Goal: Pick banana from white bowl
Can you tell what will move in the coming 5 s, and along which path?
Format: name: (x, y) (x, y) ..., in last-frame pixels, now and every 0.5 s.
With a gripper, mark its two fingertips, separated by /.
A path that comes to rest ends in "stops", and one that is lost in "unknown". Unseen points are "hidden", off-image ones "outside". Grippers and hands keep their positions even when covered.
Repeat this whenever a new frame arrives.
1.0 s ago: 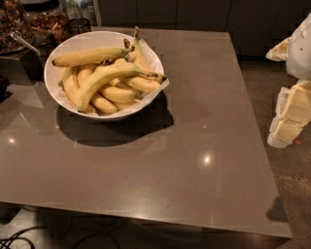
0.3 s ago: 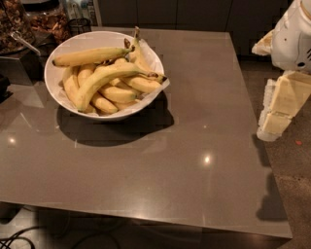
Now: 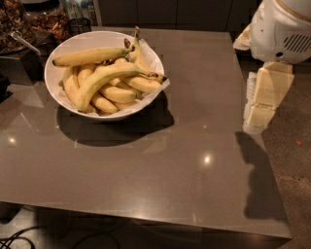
robot gripper: (252, 131)/(235, 46) (230, 126)/(206, 43) (213, 124)/(190, 38) (183, 113)/(164, 35) (152, 102)/(138, 32) (137, 95)/(125, 33) (128, 91)/(118, 34) (118, 85)/(109, 33) (109, 80)/(101, 33) (110, 81)/(101, 36) (112, 87)/(103, 43)

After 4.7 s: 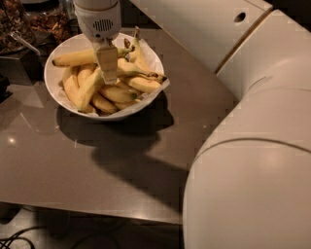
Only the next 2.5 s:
curved yellow banana: (109, 77) (109, 77) (109, 77) (110, 78) (110, 75) (118, 75)
robot gripper: (110, 83)/(102, 37) (113, 89)/(104, 46) (114, 87)/(107, 57) (115, 85)/(110, 68) (115, 82)/(110, 66) (123, 83)/(119, 64)

